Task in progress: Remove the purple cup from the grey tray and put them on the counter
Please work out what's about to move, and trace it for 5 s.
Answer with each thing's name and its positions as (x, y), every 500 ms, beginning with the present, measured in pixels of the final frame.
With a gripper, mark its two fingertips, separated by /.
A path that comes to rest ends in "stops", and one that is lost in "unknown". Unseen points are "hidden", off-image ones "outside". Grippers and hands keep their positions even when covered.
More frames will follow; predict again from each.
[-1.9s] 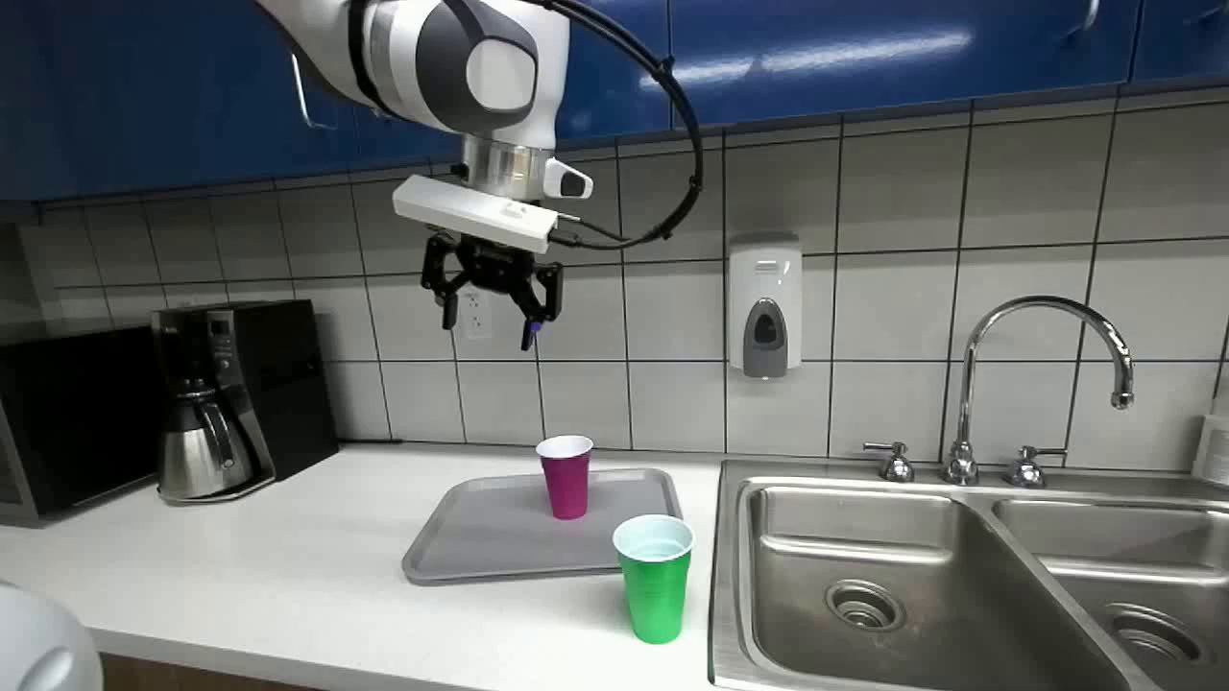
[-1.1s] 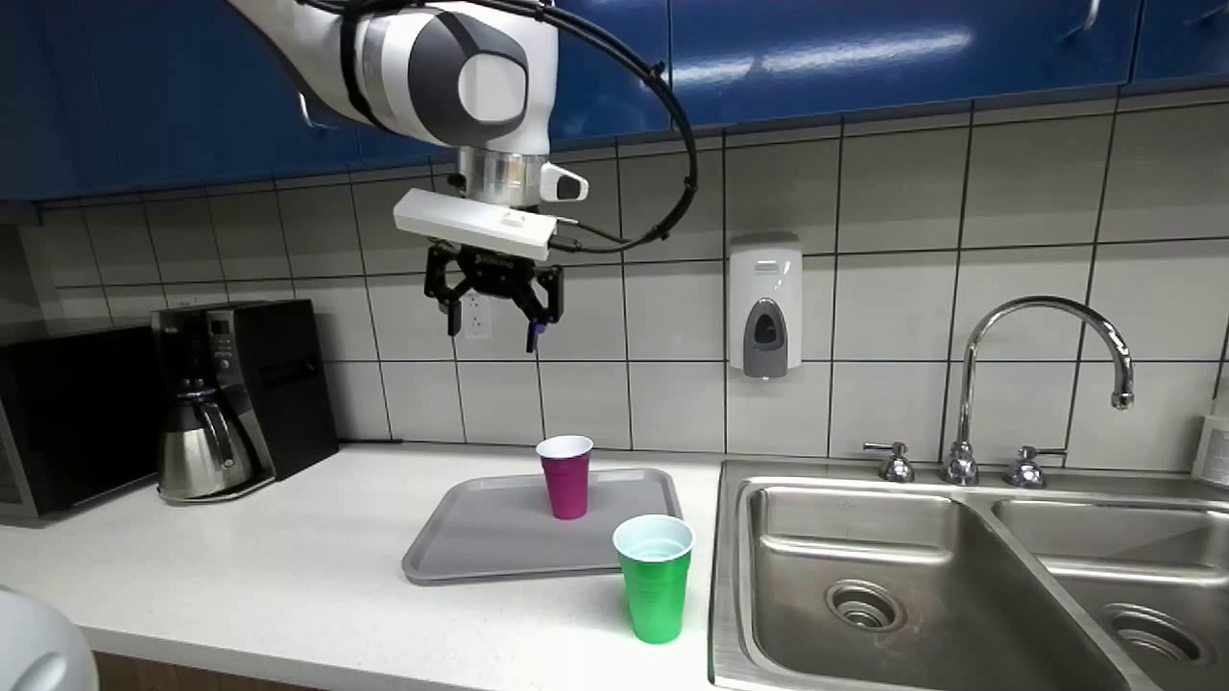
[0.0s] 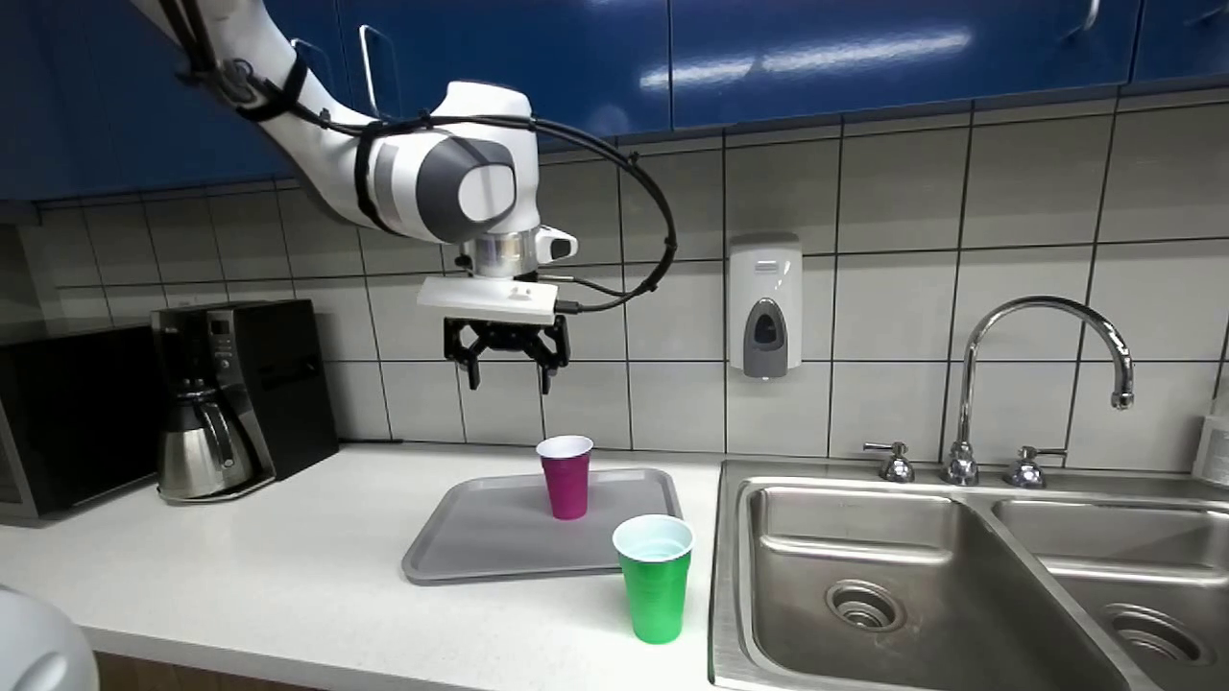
purple cup: (566, 476) (566, 476) (566, 476) (566, 476) (566, 476) (566, 476) (566, 476) (566, 476) (563, 468) (560, 458) (553, 447)
gripper: (545, 390)/(479, 388) (554, 408)/(492, 410) (561, 415)/(504, 418) (566, 423)/(512, 426) (566, 431)/(513, 435) (564, 446)/(511, 450) (565, 458)/(512, 464) (556, 463)/(528, 466) (545, 458)/(543, 458) (544, 453)/(541, 453) (534, 430)/(531, 430)

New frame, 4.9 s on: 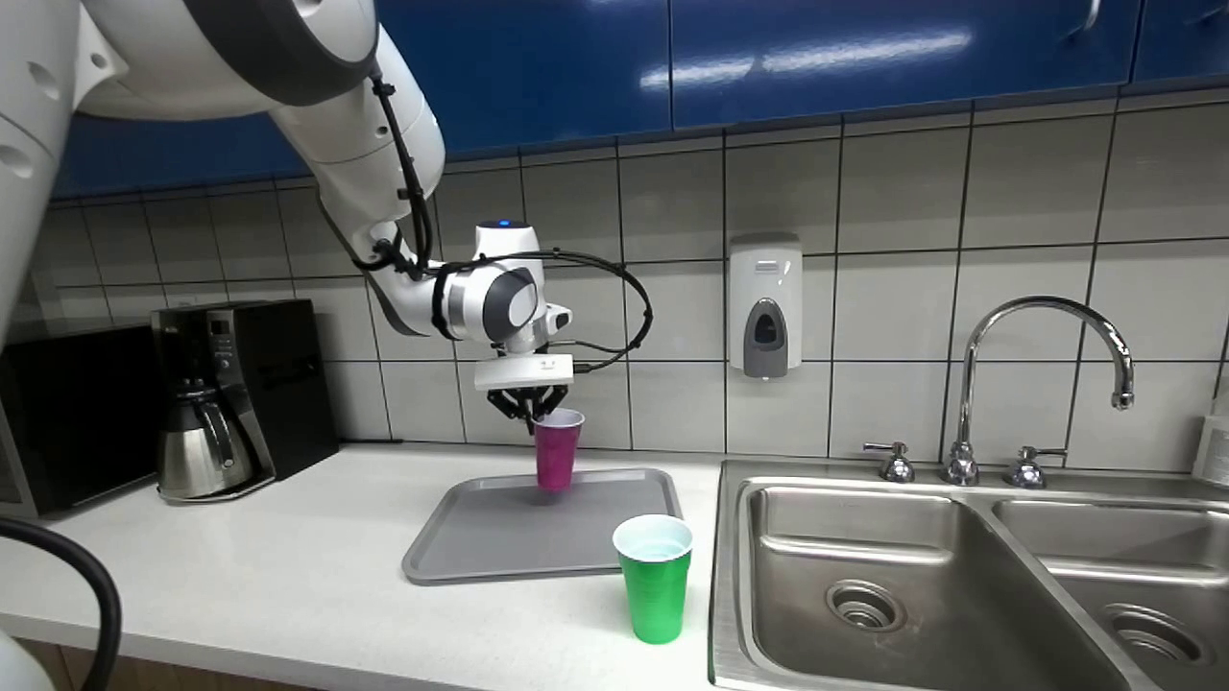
purple cup: (557, 447) (526, 445) (495, 444) (464, 446) (434, 451) (406, 462) (385, 478) (376, 490) (372, 493) stops
gripper: (536, 432)/(534, 433) (508, 424)/(506, 425) (475, 426)/(473, 427) (442, 429)/(440, 429) (413, 433)/(410, 434) (385, 445)/(382, 446) (361, 462)/(358, 462) (353, 473)/(350, 474) (352, 478)/(346, 480) (369, 471)/(329, 482) (381, 454)/(324, 471)

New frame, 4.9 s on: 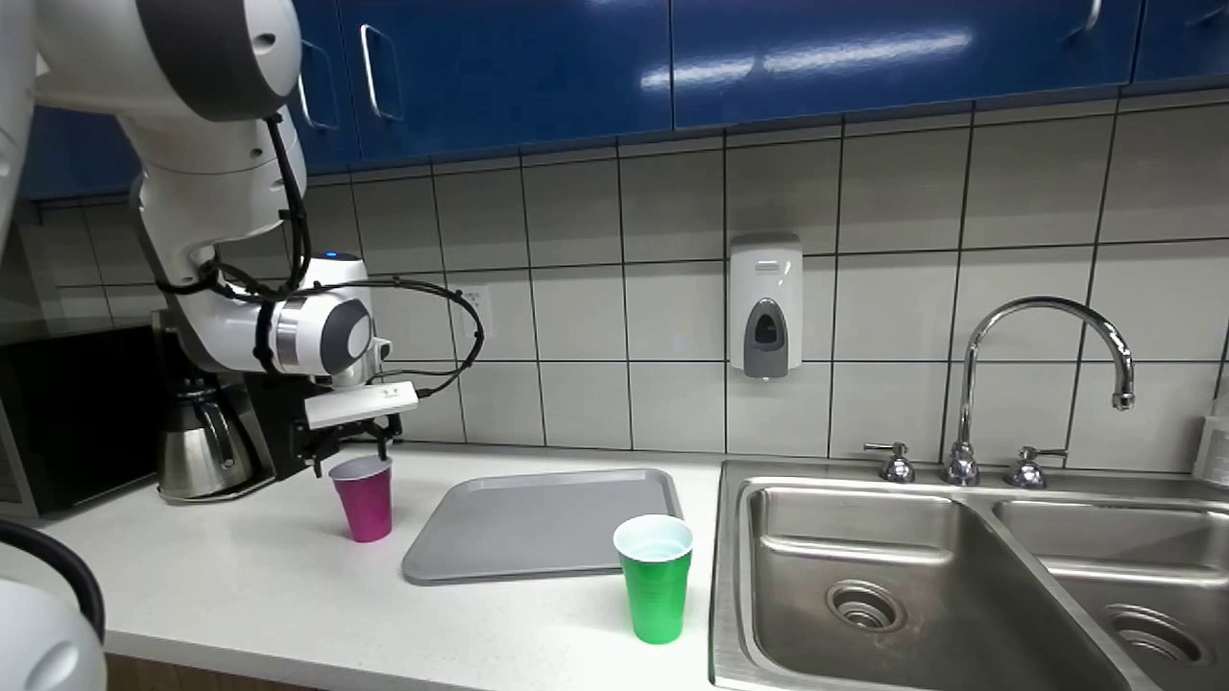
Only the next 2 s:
gripper: (380, 456)/(323, 473) (395, 433)/(340, 450) (427, 413)/(373, 429) (439, 404)/(383, 417) (447, 393)/(388, 407)

